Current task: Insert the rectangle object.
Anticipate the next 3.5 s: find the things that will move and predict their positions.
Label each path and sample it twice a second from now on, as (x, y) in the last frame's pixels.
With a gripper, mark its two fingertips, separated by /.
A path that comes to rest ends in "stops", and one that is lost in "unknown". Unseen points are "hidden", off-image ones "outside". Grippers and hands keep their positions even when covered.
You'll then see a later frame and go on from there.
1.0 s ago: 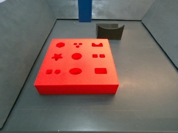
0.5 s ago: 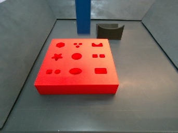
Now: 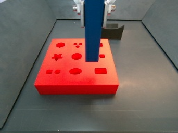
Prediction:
blue rectangular peg: (93, 29) (103, 34) (109, 41) (109, 47) (104, 48) (104, 55) (104, 59) (104, 60)
gripper: (102, 25)/(84, 25) (111, 32)/(94, 32) (120, 36)/(104, 36) (118, 46)/(103, 46) (110, 46)/(95, 46) (111, 55)/(97, 55) (109, 62)/(96, 61) (110, 62)/(96, 61)

